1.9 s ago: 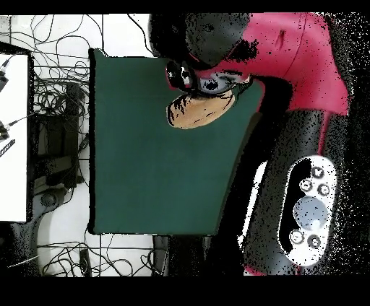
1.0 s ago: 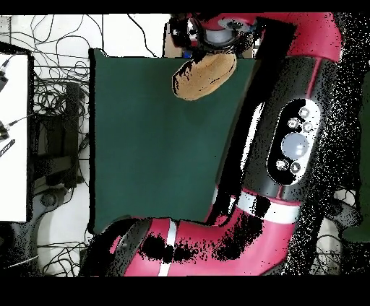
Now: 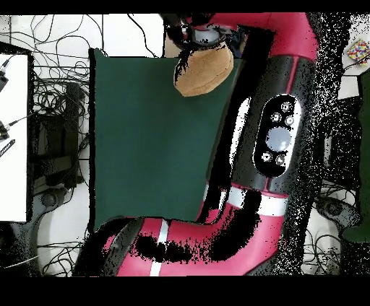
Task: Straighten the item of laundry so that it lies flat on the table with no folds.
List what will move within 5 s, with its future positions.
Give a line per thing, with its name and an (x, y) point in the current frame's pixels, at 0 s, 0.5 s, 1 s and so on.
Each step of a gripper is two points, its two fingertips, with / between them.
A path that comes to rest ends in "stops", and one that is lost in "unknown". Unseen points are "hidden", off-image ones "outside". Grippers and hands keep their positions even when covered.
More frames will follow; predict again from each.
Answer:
tan towel: (204, 70) (201, 77) (202, 84) (203, 88) (202, 94) (199, 100) (197, 104) (196, 106) (196, 109) (196, 112) (195, 116)
gripper: (206, 30)/(206, 30) (201, 31)/(201, 31) (197, 57)/(197, 57) (195, 69)/(195, 69) (193, 78)/(193, 78) (191, 88)/(191, 88) (190, 95)/(190, 95) (189, 102)/(189, 102) (189, 103)/(189, 103) (188, 107)/(188, 107) (186, 117)/(186, 117)

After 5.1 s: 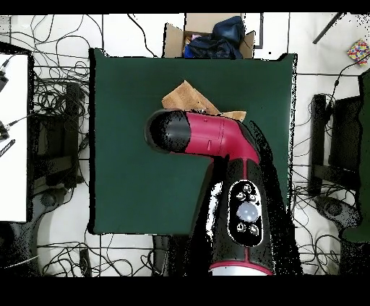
tan towel: (195, 117) (195, 123) (194, 128) (194, 132) (193, 138) (191, 145) (190, 148) (189, 149) (189, 150) (188, 151) (190, 154)
gripper: (185, 118)/(185, 118) (178, 131)/(178, 131) (175, 139)/(175, 139) (174, 144)/(174, 144) (174, 156)/(174, 156) (173, 168)/(173, 168) (172, 172)/(172, 172) (172, 173)/(172, 173) (172, 176)/(172, 176) (172, 174)/(172, 174) (169, 175)/(176, 173)

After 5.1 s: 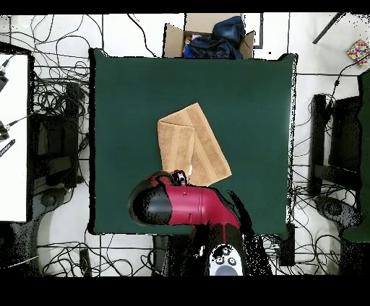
gripper: (167, 175)/(178, 172) (168, 179)/(179, 177) (173, 176)/(185, 173) (183, 165)/(194, 163) (185, 152)/(197, 150) (188, 141)/(200, 138) (190, 134)/(202, 132) (191, 132)/(202, 131) (190, 133)/(202, 132) (189, 132)/(201, 130) (186, 127)/(197, 125)

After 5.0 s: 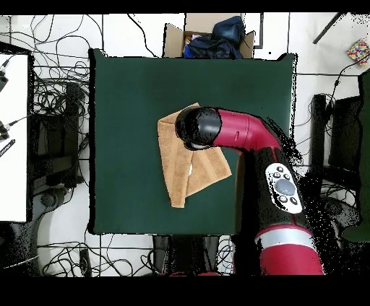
gripper: (187, 128)/(198, 126) (184, 128)/(195, 126) (183, 128)/(194, 126) (185, 129)/(195, 127) (184, 129)/(194, 127) (184, 128)/(194, 126) (186, 123)/(196, 121) (187, 120)/(197, 118) (182, 124)/(191, 122) stops

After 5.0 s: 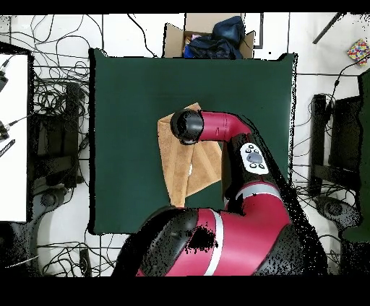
gripper: (180, 125)/(190, 123) (180, 128)/(190, 125) (182, 127)/(192, 124) (185, 126)/(196, 124) (189, 131)/(199, 129) (187, 133)/(198, 131) (187, 134)/(197, 132) (184, 137)/(194, 135) (180, 142)/(190, 139) (181, 141)/(190, 139) (183, 137)/(193, 135)

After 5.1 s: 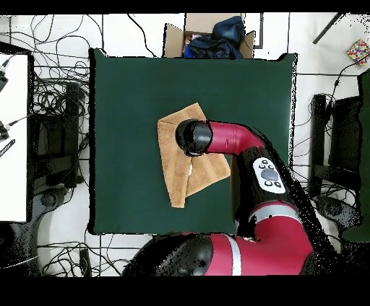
gripper: (185, 135)/(195, 133) (187, 132)/(197, 130) (187, 131)/(198, 129) (186, 132)/(196, 130) (183, 137)/(193, 135) (183, 137)/(193, 135) (183, 138)/(193, 135) (182, 138)/(192, 136) (182, 138)/(192, 136) (186, 137)/(186, 137) (186, 137)/(186, 137)

